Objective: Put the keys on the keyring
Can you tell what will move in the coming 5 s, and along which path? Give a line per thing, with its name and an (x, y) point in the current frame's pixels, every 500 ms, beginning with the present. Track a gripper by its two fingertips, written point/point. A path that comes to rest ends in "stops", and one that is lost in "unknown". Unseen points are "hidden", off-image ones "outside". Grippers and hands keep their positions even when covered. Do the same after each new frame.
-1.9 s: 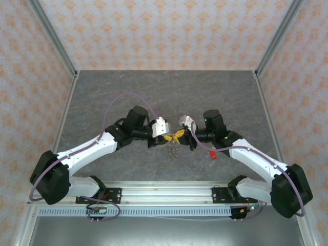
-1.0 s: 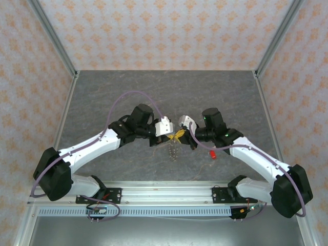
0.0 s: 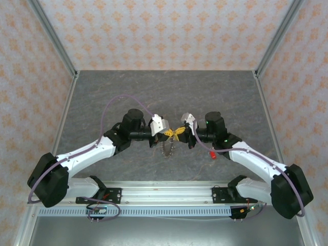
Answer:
metal disc with small keyrings: (168, 143) (167, 144) (174, 144) (173, 144) (169, 146) (161, 152) (162, 155) (166, 158) stops
key with yellow tag: (169, 137) (168, 138) (166, 141) (166, 141) (165, 144) (169, 147) (177, 150) (183, 154) (186, 155) stops
robot's left gripper: (173, 134)/(173, 134) (172, 135)/(172, 135) (171, 135)/(171, 135) (171, 135)/(171, 135) (166, 136)/(166, 136) (160, 140)/(160, 140) (174, 148)/(174, 148) (180, 150)/(180, 152) (175, 134)/(177, 139) (130, 129)/(148, 126) (130, 148)/(146, 142)
robot's right gripper: (174, 134)/(174, 134) (173, 135)/(173, 135) (177, 137)/(178, 134) (175, 135)/(176, 132) (177, 129)/(179, 126) (184, 126)/(187, 123) (192, 124)/(195, 123) (195, 131)/(199, 131) (191, 134)/(196, 134) (185, 142)/(189, 142) (179, 146)/(184, 147)

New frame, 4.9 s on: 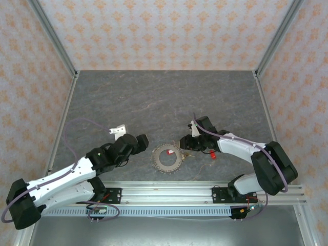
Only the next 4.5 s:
metal disc with small keyrings: (167, 158) (167, 158) (167, 158) (168, 158) (168, 156) (168, 150) (167, 139) (165, 134) (163, 132) (162, 130)
key with yellow tag: (186, 155) (186, 155) (186, 155) (185, 157) (183, 161) (180, 160) (179, 150) (177, 147) (175, 144) (176, 143)
key with red tag: (171, 151) (171, 151) (171, 152) (171, 152) (173, 151) (175, 148) (177, 140) hidden hidden hidden
robot's left gripper: (127, 143)/(144, 138) (138, 155)/(151, 150) (148, 155)/(155, 153) (152, 156)/(156, 155) (150, 154)/(155, 153) (140, 145)/(152, 143) (133, 141)/(148, 138) (140, 140)/(152, 136) (149, 133)/(155, 131) (153, 129)/(153, 129)
robot's right gripper: (180, 145)/(185, 146) (179, 150)/(184, 150) (177, 151)/(180, 151) (176, 153)/(179, 153) (177, 151)/(177, 151) (181, 144)/(181, 144) (180, 136)/(180, 136) (178, 133)/(178, 133) (176, 129)/(176, 129) (175, 129)/(175, 129)

